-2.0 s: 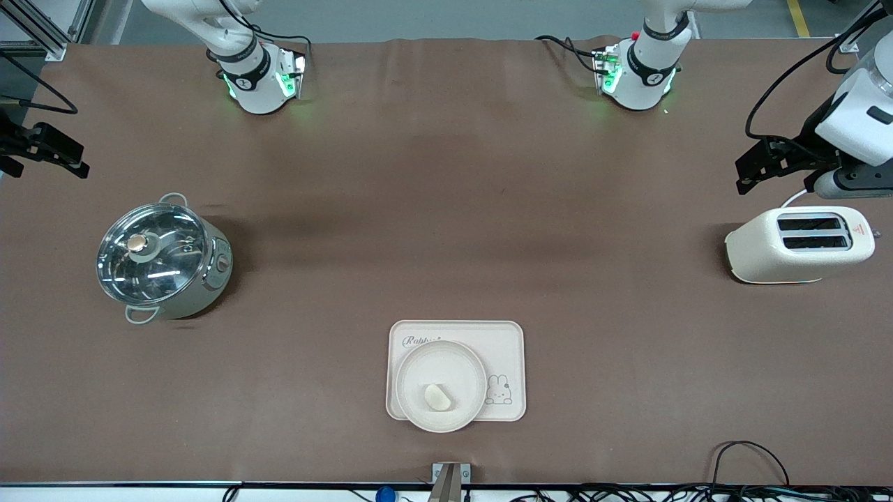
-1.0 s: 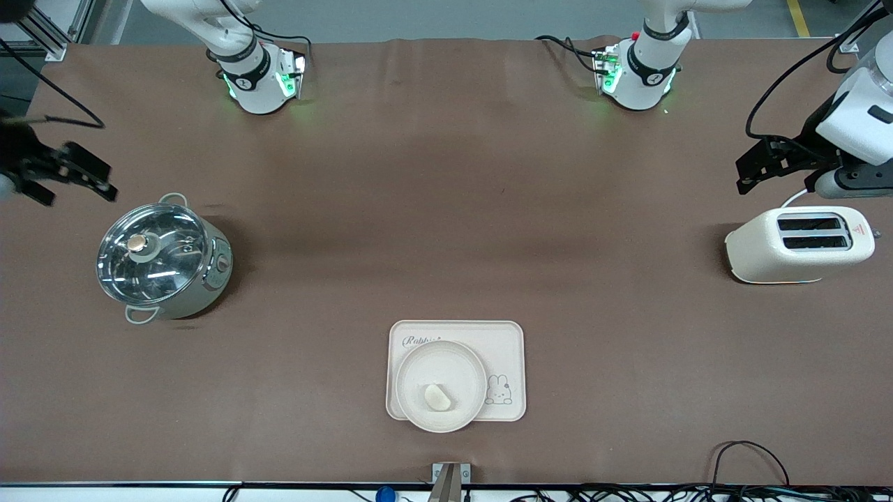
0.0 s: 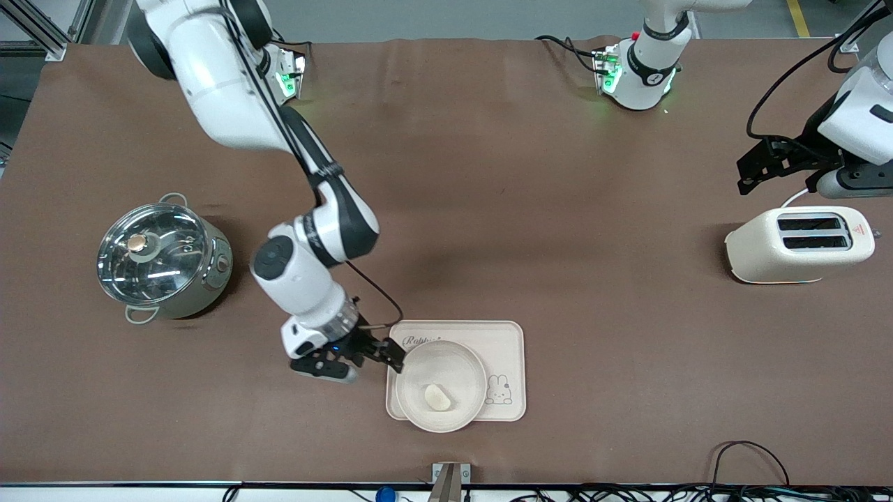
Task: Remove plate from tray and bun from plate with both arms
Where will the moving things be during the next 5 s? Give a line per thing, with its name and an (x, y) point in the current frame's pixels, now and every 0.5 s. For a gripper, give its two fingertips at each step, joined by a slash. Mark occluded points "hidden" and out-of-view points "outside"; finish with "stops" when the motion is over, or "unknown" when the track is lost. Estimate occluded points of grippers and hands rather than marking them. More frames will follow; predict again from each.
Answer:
round cream plate: (441, 385) (441, 385) (441, 385) (446, 380) (464, 362) (481, 344) (469, 292) (454, 270) stops
small pale bun: (438, 397) (438, 397) (438, 397) (443, 394) (459, 380) (476, 366) (465, 311) (453, 286) stops
robot's left gripper: (743, 190)/(805, 188) (743, 190)/(805, 188) (743, 190)/(805, 188) (743, 190)/(805, 188) (743, 190)/(805, 188) (743, 190)/(806, 188) (743, 190)/(806, 188) (741, 189)/(803, 187) (637, 210)/(689, 202) (484, 273)/(525, 260) (443, 294)/(478, 284)
robot's right gripper: (363, 365)/(400, 371) (375, 388)/(402, 393) (388, 389)/(401, 392) (393, 391)/(400, 392) (415, 392)/(417, 392) (436, 359)/(438, 359) (419, 289)/(421, 289) (411, 274)/(415, 273) (386, 265)/(416, 267) (260, 255)/(300, 253) (127, 213)/(177, 212)

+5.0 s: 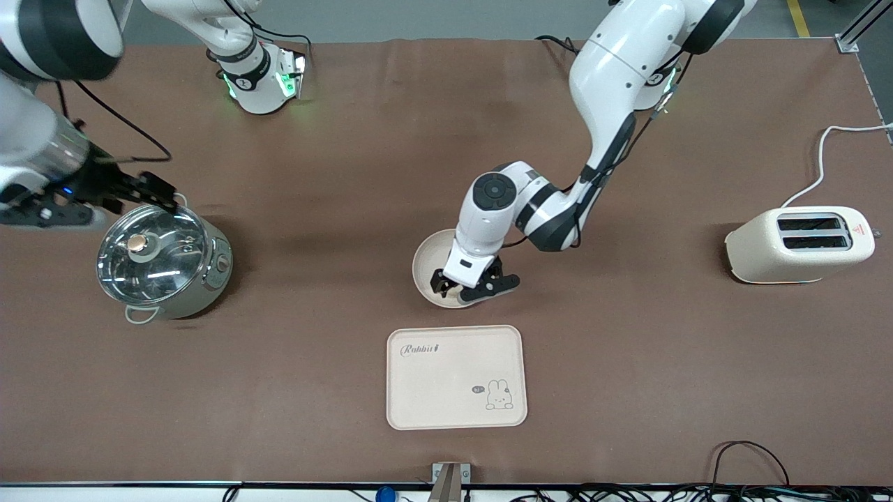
small pale bun: (453, 284) (453, 284) (453, 284) hidden (607, 308) (622, 310) (611, 311) (609, 310) stops
robot's left gripper: (442, 294)/(477, 284) (436, 287)/(471, 277) (446, 288)/(462, 283) (477, 294)/(481, 293) (575, 301)/(578, 301) (618, 306)/(629, 307) (611, 308)/(649, 314) (619, 303)/(659, 310) (634, 304)/(677, 311) (688, 236)/(748, 240) (723, 189)/(787, 189)
robot's right gripper: (122, 209)/(173, 209) (10, 158)/(68, 161) (16, 162)/(75, 164) (33, 161)/(92, 160) (41, 161)/(100, 159) (41, 161)/(101, 158) (32, 161)/(91, 160) (25, 166)/(84, 166) stops

